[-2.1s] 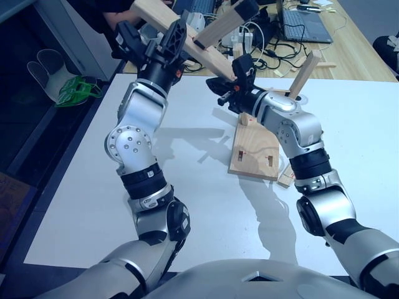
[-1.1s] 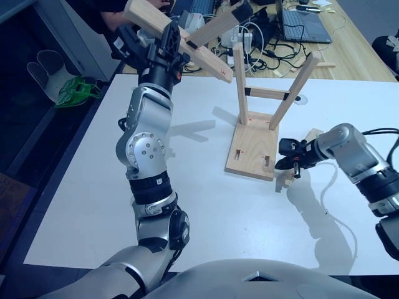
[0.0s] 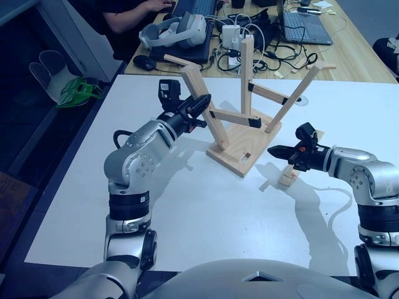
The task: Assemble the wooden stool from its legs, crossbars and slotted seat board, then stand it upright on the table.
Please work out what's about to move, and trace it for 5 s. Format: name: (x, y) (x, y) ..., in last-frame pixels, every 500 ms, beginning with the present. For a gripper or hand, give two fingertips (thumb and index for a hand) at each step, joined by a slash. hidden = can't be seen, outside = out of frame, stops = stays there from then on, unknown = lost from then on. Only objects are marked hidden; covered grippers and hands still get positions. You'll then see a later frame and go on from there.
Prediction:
slotted wooden leg: (300, 158) (300, 158) (300, 158) (300, 158) (300, 158) (303, 159) (309, 160) (326, 163) (327, 163) (329, 164) (341, 169)
left gripper: (210, 95)/(200, 96) (205, 93)/(195, 93) (204, 86)/(193, 87) (208, 75)/(194, 76) (211, 64)/(195, 65) (205, 44)/(185, 47) (184, 12)/(158, 17) (185, 29)/(162, 32) (190, 41)/(169, 44) (195, 42)/(173, 44) (194, 43)/(173, 45)
right gripper: (267, 151)/(268, 149) (266, 146)/(267, 145) (266, 143)/(267, 141) (267, 141)/(268, 139) (268, 139)/(269, 138) (281, 144)/(282, 142) (312, 158)/(313, 155) (332, 160)/(334, 157) (336, 168)/(338, 164) (330, 157)/(349, 157) (333, 163)/(350, 164)

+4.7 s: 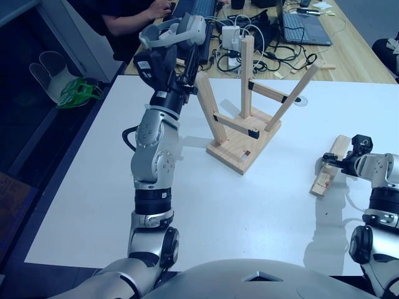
slotted wooden leg: (331, 165) (347, 171) (337, 114) (326, 57) (303, 38) (271, 44) (247, 39) (224, 31) (262, 62) (267, 72) (268, 55)
left gripper: (196, 43)/(175, 45) (192, 43)/(171, 45) (210, 25)/(184, 26) (227, 7)/(197, 7) (247, 1)/(219, 3) (268, 3)/(245, 8) (258, 2)/(239, 5) (240, 0)/(224, 0) (274, 93)/(266, 75) (277, 102)/(268, 83) (287, 70)/(277, 46)
right gripper: (324, 159)/(342, 160) (339, 166)/(355, 166) (324, 107)/(345, 100) (309, 47)/(336, 33) (285, 30)/(312, 10) (254, 40)/(279, 17) (265, 48)/(285, 20) (286, 56)/(300, 21) (258, 66)/(291, 26) (248, 74)/(274, 50) (255, 40)/(281, 22)

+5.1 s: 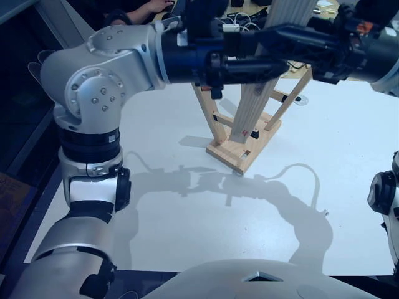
wooden stool seat with two legs: (256, 120) (256, 120) (256, 120) (261, 123) (267, 125) (268, 127) stops
wooden leg with crossbar: (215, 111) (215, 111) (219, 114) (247, 134) (269, 142) (278, 145) (281, 146) (282, 145) (286, 147) (289, 149) (292, 151)
slotted wooden leg: (268, 53) (300, 56) (322, 80) (331, 108) (333, 127) (327, 126) (330, 129) (328, 128) (331, 128) (334, 128) (337, 128)
left gripper: (289, 66)/(279, 41) (238, 79)/(226, 65) (212, 100)/(200, 89) (238, 114)/(227, 102) (260, 116)/(249, 108) (262, 114)/(250, 106) (262, 114)/(249, 106) (258, 110)/(245, 103) (222, 77)/(210, 74) (187, 44)/(175, 45) (164, 24)/(152, 27)
right gripper: (256, 35)/(282, 19) (293, 33)/(313, 27) (324, 57)/(339, 58) (340, 85)/(352, 86) (339, 108)/(349, 109) (325, 109)/(336, 108) (329, 116)/(341, 115) (318, 122)/(338, 121) (306, 125)/(319, 123) (293, 128)/(301, 125) (305, 74)/(309, 72)
human hand: (173, 4)/(175, 0) (171, 7)/(172, 1) (170, 9)/(171, 2) (171, 9)/(173, 3) (170, 10)/(172, 4) (171, 8)/(173, 3) (173, 10)/(175, 4) (172, 12)/(175, 7) (172, 10)/(174, 5) stops

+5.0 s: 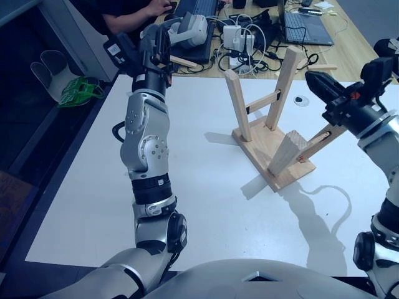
wooden stool seat with two legs: (269, 128) (274, 130) (276, 131) (276, 131) (279, 139) (285, 151) (284, 153) (281, 151) (278, 149) stops
wooden leg with crossbar: (292, 151) (311, 153) (317, 154) (317, 154) (341, 162) (356, 168) (355, 168) (354, 165) (352, 161) stops
slotted wooden leg: (337, 128) (347, 123) (349, 122) (350, 122) (354, 122) (352, 121) (349, 123) (344, 120) (338, 117) stops
left gripper: (164, 24)/(152, 27) (167, 28)/(152, 36) (208, 54)/(188, 62) (235, 78)/(221, 76) (251, 106)/(241, 98) (230, 114)/(217, 108) (235, 168)/(232, 165) (238, 171)/(235, 169) (240, 170)/(238, 168) stops
right gripper: (305, 74)/(309, 72) (314, 98)/(317, 95) (308, 70)/(312, 68) (330, 106)/(332, 103) (353, 143)/(355, 140) (383, 179)/(385, 177) (342, 188)/(343, 185) (335, 185)/(337, 182) (332, 182)/(333, 179) (328, 182)/(330, 179) (327, 188)/(328, 184)

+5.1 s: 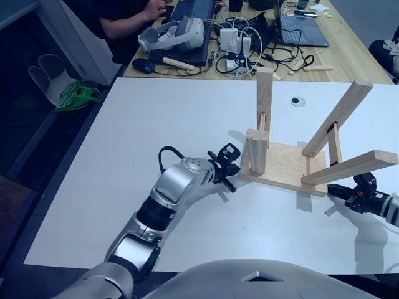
wooden stool seat with two legs: (275, 148) (275, 148) (274, 142) (274, 136) (273, 130) (273, 124) (272, 121) (272, 121) (272, 124) (272, 130) (269, 136)
wooden leg with crossbar: (350, 163) (350, 163) (346, 144) (343, 125) (339, 109) (332, 98) (326, 92) (324, 91) (321, 92) (316, 96) (312, 100)
slotted wooden leg: (338, 118) (338, 118) (329, 113) (321, 108) (314, 105) (307, 108) (302, 113) (300, 116) (298, 121) (294, 129) (290, 135)
left gripper: (240, 169)/(238, 167) (240, 169)/(238, 167) (238, 163)/(237, 161) (237, 157)/(235, 155) (236, 151)/(234, 149) (235, 144)/(234, 142) (235, 139)/(233, 137) (235, 137)/(233, 135) (235, 136)/(233, 134) (233, 134)/(232, 133) (229, 138)/(228, 136)
right gripper: (327, 189)/(328, 186) (326, 192)/(327, 188) (328, 184)/(329, 181) (329, 177)/(330, 173) (330, 170)/(332, 166) (330, 162)/(333, 158) (330, 155)/(333, 152) (331, 152)/(334, 149) (332, 150)/(334, 148) (332, 149)/(334, 147) (329, 153)/(332, 150)

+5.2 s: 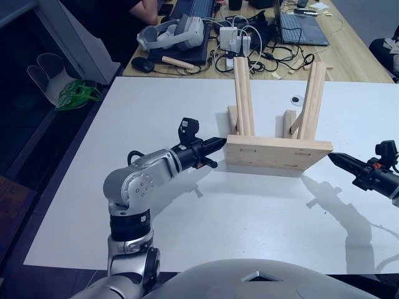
wooden stool seat with two legs: (267, 139) (266, 143) (266, 144) (266, 144) (265, 144) (265, 144) (265, 144) (264, 145) (264, 147) (265, 144) (267, 138)
left gripper: (226, 140)/(225, 138) (224, 145)/(223, 143) (218, 150)/(217, 149) (215, 156)/(213, 154) (223, 164)/(221, 162) (223, 165)/(221, 163) (223, 166)/(221, 164) (223, 166)/(221, 165) (222, 167)/(220, 165) (221, 163)/(220, 161) (221, 157)/(219, 155)
right gripper: (328, 155)/(330, 153) (327, 158)/(329, 156) (326, 161)/(328, 159) (324, 164)/(326, 161) (322, 163)/(324, 161) (315, 167)/(317, 165) (309, 171)/(311, 169) (305, 174)/(307, 172) (307, 176)/(309, 173) (309, 175)/(311, 172) (310, 174)/(312, 171)

